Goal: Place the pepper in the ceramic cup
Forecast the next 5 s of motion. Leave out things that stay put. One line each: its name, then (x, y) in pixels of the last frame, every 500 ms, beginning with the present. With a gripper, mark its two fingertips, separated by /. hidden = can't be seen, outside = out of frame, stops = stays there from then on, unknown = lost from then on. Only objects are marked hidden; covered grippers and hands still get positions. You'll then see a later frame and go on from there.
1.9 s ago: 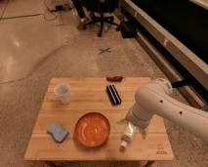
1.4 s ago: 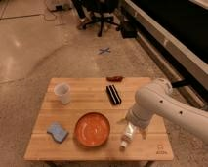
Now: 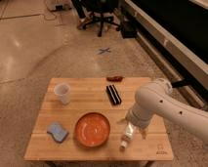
robot's right gripper: (140, 134)/(116, 122) (140, 134)/(116, 121) (146, 115)/(123, 103) (147, 96)/(127, 84) (144, 85)/(125, 78) (141, 79)/(123, 75) (139, 76)/(122, 77) (137, 73)/(122, 76) (137, 73)/(122, 76) (133, 73)/(119, 77) (125, 74)/(113, 79)

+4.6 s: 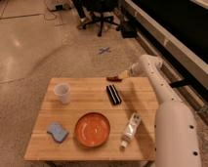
dark red pepper: (115, 79) (114, 79) (114, 79) (114, 78) (113, 76) (114, 73) (111, 70) (107, 71) (100, 74) (100, 74) (90, 75)
robot's right gripper: (131, 73)/(117, 77) (125, 74)/(113, 80) (124, 74)/(112, 80) (120, 77)/(112, 82) (117, 78)/(115, 79) (117, 77)/(116, 77) (115, 74)/(114, 75) (112, 75)/(112, 76) (106, 78)/(106, 78) (106, 78)/(106, 78) (97, 79)/(96, 80)

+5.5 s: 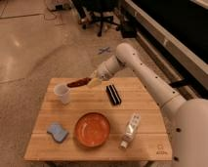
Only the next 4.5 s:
dark red pepper: (79, 83) (79, 79) (76, 75) (73, 75) (72, 79) (70, 83) (69, 84) (70, 83) (66, 86) (62, 91)
robot's right gripper: (87, 84)/(87, 85) (87, 80)/(87, 81) (85, 75)/(85, 76) (81, 76)/(81, 76) (81, 79)/(81, 80) (78, 84)/(78, 85) (77, 84)/(77, 85) (77, 78)/(77, 88) (75, 74)/(76, 91) (74, 74)/(74, 91)

